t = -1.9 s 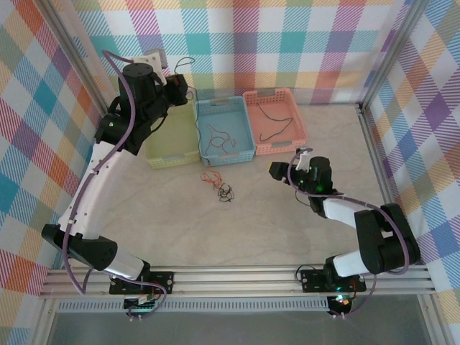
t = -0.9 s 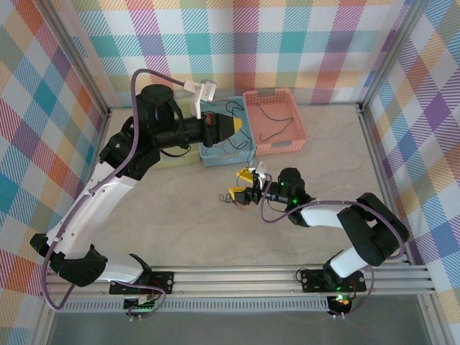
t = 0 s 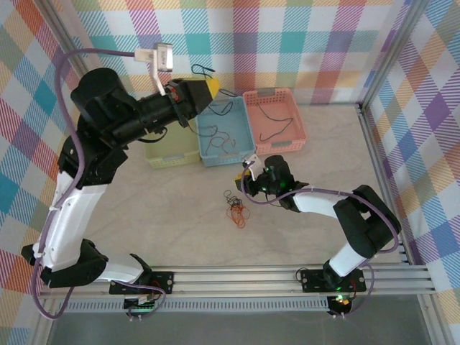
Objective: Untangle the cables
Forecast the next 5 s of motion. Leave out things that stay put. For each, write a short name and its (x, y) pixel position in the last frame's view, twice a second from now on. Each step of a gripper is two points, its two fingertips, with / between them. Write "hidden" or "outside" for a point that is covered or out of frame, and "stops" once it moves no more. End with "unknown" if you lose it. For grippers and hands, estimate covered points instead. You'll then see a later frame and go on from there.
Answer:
black cable: (212, 105) (170, 87) (167, 100) (171, 114) (176, 129) (179, 137) stops
black cable: (233, 199) (233, 199) (233, 199) (233, 199) (233, 199) (233, 199) (233, 199) (233, 199) (234, 200) (237, 197) (242, 190)
orange cable: (239, 214) (239, 214) (239, 214) (239, 214) (239, 214) (239, 214) (239, 214) (239, 214) (239, 214) (241, 212) (247, 207)
robot's left gripper: (218, 82)/(219, 82) (165, 68)/(165, 68) (159, 83)/(159, 83) (168, 105)/(168, 105) (162, 122)/(173, 116) (196, 138)/(207, 133) (206, 168)/(216, 166) (199, 169)/(209, 167) (198, 169)/(208, 167) (198, 170)/(209, 167) (211, 172)/(223, 172)
robot's right gripper: (234, 180)/(239, 176) (241, 181)/(247, 177) (246, 174)/(252, 171) (246, 175)/(252, 171) (245, 176)/(251, 172) (241, 178)/(249, 172) (235, 183)/(243, 176) (221, 196)/(227, 187) (224, 199)/(230, 191) (231, 197)/(231, 196) (243, 181)/(243, 181)

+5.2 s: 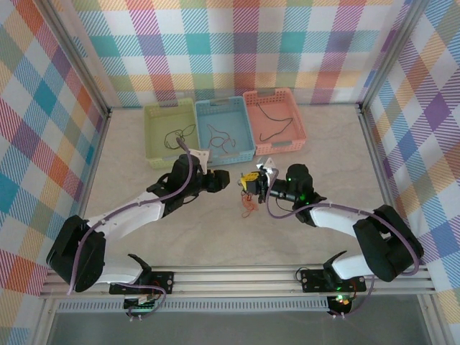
black cable: (244, 188) (246, 187) (247, 187) (248, 186) (246, 184) (243, 182) (241, 180) (239, 183) (235, 186) (230, 183) (226, 182)
orange cable: (249, 205) (249, 205) (249, 205) (249, 205) (246, 203) (244, 201) (241, 199) (241, 205) (240, 210) (235, 206) (233, 200)
robot's left gripper: (217, 174)/(229, 175) (226, 180)/(237, 183) (223, 171)/(233, 175) (233, 179)/(243, 184) (234, 179)/(245, 185) (232, 177)/(243, 182) (231, 178)/(240, 182) (230, 177)/(240, 182) (233, 178)/(233, 178) (224, 175)/(224, 175) (220, 173)/(221, 173)
robot's right gripper: (242, 179)/(242, 179) (239, 183)/(239, 182) (241, 180)/(241, 179) (246, 174)/(246, 173) (243, 176)/(244, 175) (240, 175)/(240, 175) (239, 167)/(239, 166) (236, 170)/(236, 170) (234, 175)/(235, 175) (235, 179)/(235, 178) (235, 182)/(235, 181)

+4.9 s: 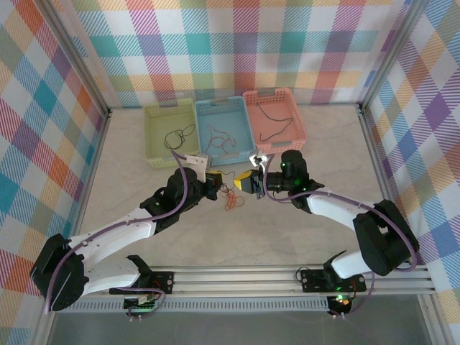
black cable: (226, 183) (226, 182) (231, 183) (233, 183) (238, 181) (245, 178) (250, 180) (254, 180) (257, 181) (257, 184) (257, 185)
orange cable: (233, 200) (232, 199) (233, 199) (233, 199) (234, 199) (245, 198) (247, 197) (250, 196) stops
robot's left gripper: (220, 173)/(221, 173) (222, 174)/(223, 174) (228, 177)/(229, 177) (232, 178)/(233, 178) (234, 178)/(235, 178) (234, 178)/(235, 178) (237, 181)/(237, 181) (236, 179)/(246, 184) (245, 184)/(255, 191) (250, 190)/(261, 200) (252, 190)/(265, 202)
robot's right gripper: (235, 182)/(235, 181) (229, 188)/(232, 182) (231, 177)/(238, 171) (238, 172)/(247, 168) (254, 164)/(264, 162) (265, 159)/(274, 158) (267, 161)/(268, 161) (262, 160)/(263, 160) (258, 163)/(259, 163) (256, 162)/(256, 162) (254, 161)/(254, 161)

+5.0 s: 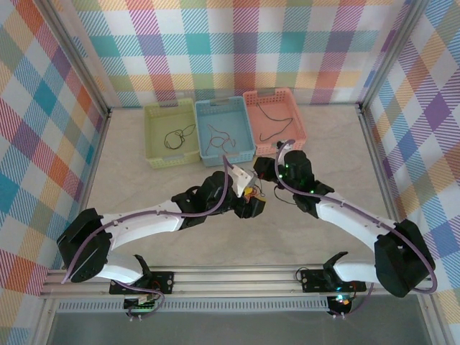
black cable: (257, 185) (254, 186) (252, 182) (251, 179) (251, 180) (250, 180) (249, 179) (247, 176) stops
orange cable: (252, 195) (251, 194) (250, 197) (249, 197) (249, 198) (248, 198) (246, 199) (245, 202) stops
robot's left gripper: (252, 190)/(265, 202) (249, 187)/(261, 196) (248, 183)/(249, 183) (242, 180)/(242, 180) (244, 182)/(244, 183) (239, 182)/(240, 182) (233, 179)/(233, 179) (222, 174)/(223, 174) (220, 173)/(221, 173) (218, 173)/(219, 173) (214, 173)/(215, 173)
robot's right gripper: (254, 161)/(255, 161) (248, 168)/(249, 168) (254, 166)/(255, 166) (261, 165)/(261, 165) (266, 163)/(273, 162) (265, 160)/(279, 156) (271, 158)/(288, 154) (273, 160)/(289, 155) (275, 162)/(291, 156) (277, 161)/(293, 156) (279, 160)/(296, 154)

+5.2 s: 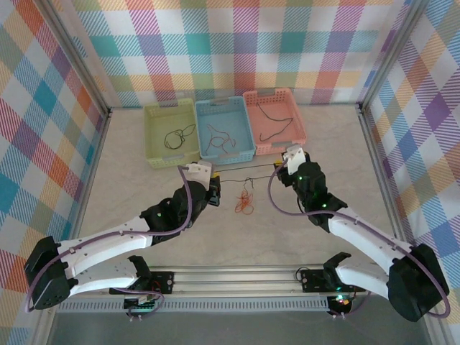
black cable: (247, 175) (241, 168) (234, 175) (228, 183) (234, 183) (236, 183) (235, 182) (235, 181) (227, 176) (216, 165) (205, 160)
orange cable: (244, 203) (238, 201) (238, 201) (237, 202) (236, 207) (238, 213) (232, 213) (233, 214) (236, 216) (234, 218) (232, 213)
robot's left gripper: (214, 173)/(215, 173) (211, 172)/(212, 172) (214, 173)/(214, 173) (223, 172)/(223, 172) (232, 171)/(232, 171) (236, 169)/(236, 169) (237, 163)/(237, 164) (234, 164)/(235, 164) (222, 153)/(222, 153) (201, 142)/(202, 142) (191, 126)/(191, 127)
robot's right gripper: (281, 159)/(297, 154) (295, 156)/(310, 148) (281, 161)/(296, 153) (246, 201)/(250, 189) (231, 199)/(233, 182) (225, 198)/(227, 182) (226, 206)/(226, 190) (226, 203)/(226, 193) (226, 202)/(226, 201) (225, 203)/(225, 202) (228, 201)/(229, 198)

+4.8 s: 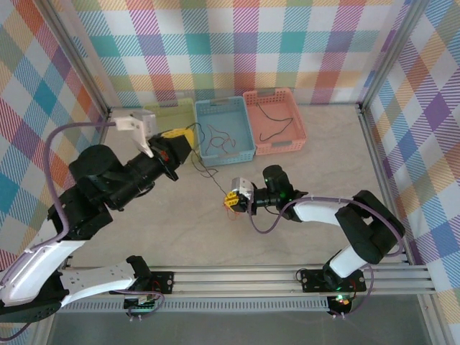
black cable: (205, 160) (205, 159) (201, 156) (186, 127) (164, 115) (174, 130) (180, 137) stops
robot's left gripper: (192, 131)/(192, 131) (194, 124)/(194, 124) (195, 119)/(196, 119) (171, 79)/(171, 79) (155, 75)/(156, 75) (167, 107)/(167, 107) (164, 123)/(175, 117) (203, 146)/(214, 142) (200, 168)/(210, 165) (198, 168)/(208, 166) (203, 175)/(214, 172)
robot's right gripper: (226, 203)/(226, 199) (229, 198)/(230, 194) (234, 192)/(236, 187) (239, 187)/(242, 182) (240, 186)/(243, 181) (239, 185)/(242, 180) (237, 188)/(241, 181) (230, 194)/(235, 184) (226, 206)/(229, 194) (227, 204)/(228, 201) (227, 202)/(230, 194)

